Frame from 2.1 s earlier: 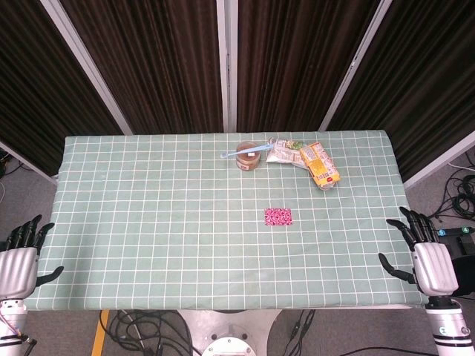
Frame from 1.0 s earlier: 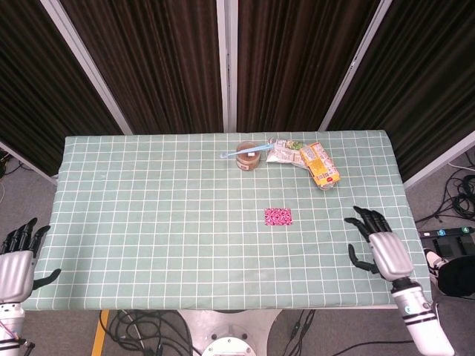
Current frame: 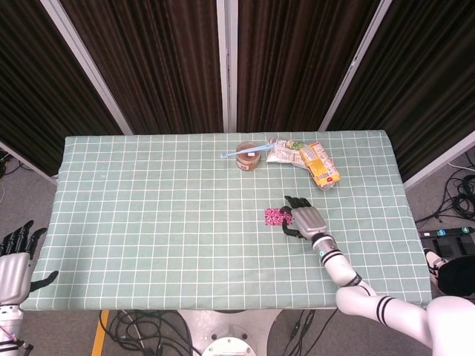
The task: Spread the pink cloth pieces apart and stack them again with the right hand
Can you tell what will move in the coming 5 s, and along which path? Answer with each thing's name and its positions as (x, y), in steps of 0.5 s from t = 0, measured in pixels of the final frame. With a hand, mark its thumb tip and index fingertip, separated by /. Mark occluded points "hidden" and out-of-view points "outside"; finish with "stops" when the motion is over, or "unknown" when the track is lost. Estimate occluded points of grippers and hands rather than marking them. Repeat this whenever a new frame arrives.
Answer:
pink patterned cloth piece: (278, 217) (278, 221) (278, 236) (278, 245) stops
pink patterned cloth piece: (278, 217) (278, 219) (278, 227) (278, 231) (278, 231) (286, 231) (303, 233) (313, 234) stops
right robot hand: (285, 220)/(281, 212) (281, 223)/(277, 214) (281, 238)/(277, 229) (278, 239)/(273, 229) (273, 237)/(268, 227) (279, 239)/(274, 229) (297, 239)/(293, 228) (300, 235)/(295, 220) (287, 229)/(280, 207) (282, 227)/(276, 207) (282, 226)/(277, 209)

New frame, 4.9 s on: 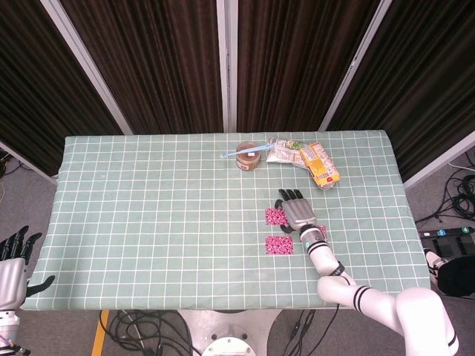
pink patterned cloth piece: (279, 217) (283, 221) (284, 239) (278, 244) stops
right robot hand: (281, 225)/(276, 208) (286, 230)/(280, 212) (288, 249)/(281, 230) (281, 253)/(276, 235) (281, 254)/(276, 236) (282, 255)/(276, 237) (282, 255)/(276, 234) (296, 251)/(290, 225) (311, 247)/(309, 223) (312, 246)/(310, 224) (313, 244)/(313, 225)

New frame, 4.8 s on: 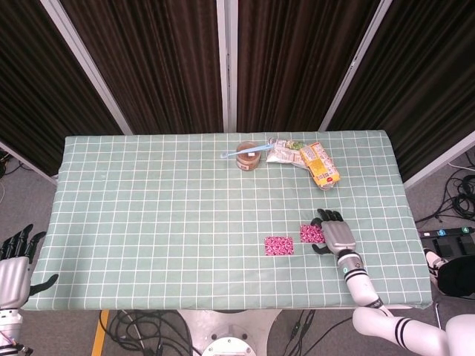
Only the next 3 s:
pink patterned cloth piece: (314, 234) (315, 234) (294, 239) (276, 243) stops
right robot hand: (312, 245)/(312, 225) (315, 243)/(314, 225) (294, 248)/(292, 230) (278, 252)/(274, 233) (279, 254)/(275, 236) (281, 255)/(278, 235) (288, 249)/(284, 223)

